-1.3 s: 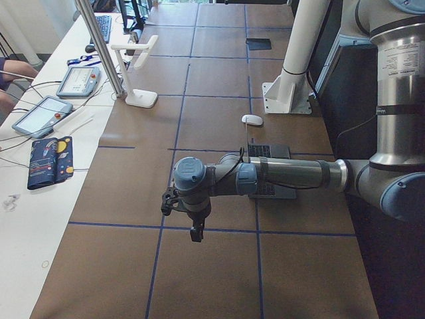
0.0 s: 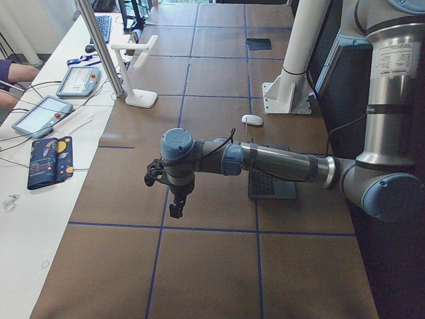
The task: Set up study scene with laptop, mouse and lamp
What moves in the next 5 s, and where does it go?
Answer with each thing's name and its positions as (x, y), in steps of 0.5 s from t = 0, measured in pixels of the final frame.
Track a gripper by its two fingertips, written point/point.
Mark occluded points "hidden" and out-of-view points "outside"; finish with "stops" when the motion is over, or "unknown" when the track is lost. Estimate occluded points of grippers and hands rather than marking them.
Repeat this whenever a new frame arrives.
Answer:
open grey laptop: (269, 169) (269, 169) (269, 169) (269, 169) (269, 169) (269, 169) (269, 169) (265, 168) (253, 164) (241, 160) (218, 148)
robot's left gripper: (180, 215)/(189, 193) (179, 186)/(191, 167) (194, 154)/(210, 140) (215, 142)/(234, 135) (227, 138)/(247, 133) (235, 140)/(255, 135) (238, 144)/(255, 139) (245, 146)/(249, 145) (240, 142)/(241, 142) (223, 134)/(224, 134) (196, 125)/(197, 125)

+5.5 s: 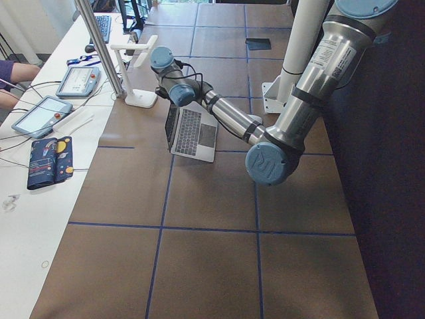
open grey laptop: (190, 131) (185, 118) (182, 113) stops
robot's left gripper: (173, 102)/(174, 103) (168, 87)/(169, 87) (165, 85)/(166, 85) (160, 83)/(167, 84) (153, 81)/(167, 83) (166, 103)/(180, 102) (178, 142)/(193, 131) (196, 181)/(206, 164) (199, 196)/(208, 178) (198, 204)/(205, 185) (198, 202)/(204, 183)
robot's right gripper: (222, 4)/outside (222, 4)/outside (223, 4)/outside (223, 4)/outside (223, 4)/outside (222, 4)/outside (223, 8)/(219, 3) (227, 16)/(224, 11) (237, 24)/(235, 19) (243, 30)/(241, 26) (247, 35)/(246, 30)

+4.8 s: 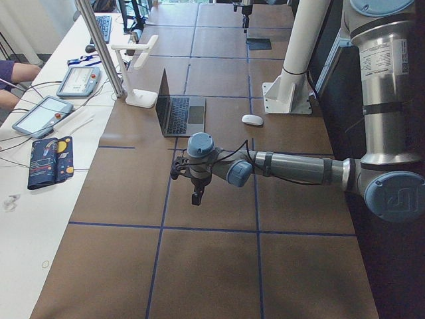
black mouse pad: (258, 44) (258, 44) (258, 44) (258, 44) (259, 44) (258, 45) (252, 49) (237, 60) (216, 73) (203, 79) (194, 81)
robot's right gripper: (245, 33)/(244, 29) (251, 36)/(249, 31) (254, 39)/(252, 34) (254, 41)/(253, 38) (254, 41)/(253, 40) (253, 40)/(253, 40) (247, 45)/(247, 45) (231, 53)/(231, 53) (212, 63)/(212, 63) (195, 75)/(195, 75) (185, 76)/(186, 76)

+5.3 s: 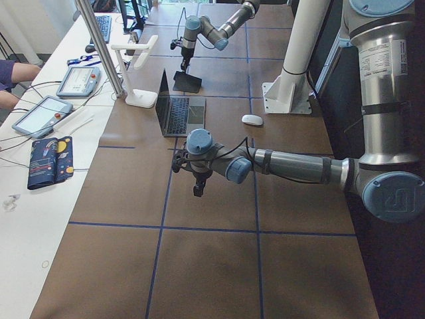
white computer mouse: (252, 120) hidden hidden hidden hidden hidden (252, 120) (252, 120) (252, 120) (249, 117) (244, 113)
robot's left gripper: (201, 193)/(207, 174) (197, 179)/(205, 160) (203, 158)/(210, 141) (216, 139)/(222, 124) (228, 126)/(233, 112) (241, 122)/(247, 109) (251, 123)/(255, 111) (257, 124)/(259, 112) (257, 125)/(259, 114) (255, 125)/(258, 115) (253, 124)/(255, 117)
robot's right gripper: (184, 75)/(184, 75) (184, 69)/(186, 63) (190, 48)/(189, 40) (204, 21)/(200, 14) (219, 3)/outside outside stops

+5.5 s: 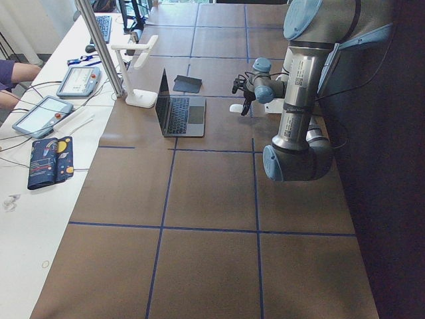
white computer mouse: (239, 109) (221, 95) (206, 84) (195, 79) (189, 76) stops
robot's left gripper: (242, 115)/(244, 107) (225, 102)/(227, 94) (207, 88)/(208, 81) (195, 81)/(196, 74) (192, 80)/(193, 73) (190, 78)/(192, 68) (197, 86)/(199, 75) (208, 100)/(212, 88) (199, 132)/(208, 119) (187, 179)/(198, 162) (206, 219)/(212, 196)

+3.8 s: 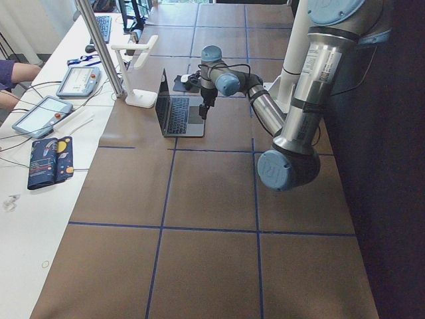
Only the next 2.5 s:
robot's left gripper: (204, 119)/(211, 107) (189, 162)/(199, 146) (198, 211)/(206, 189) (213, 226)/(218, 202) (216, 232)/(220, 207) (217, 234)/(221, 209)

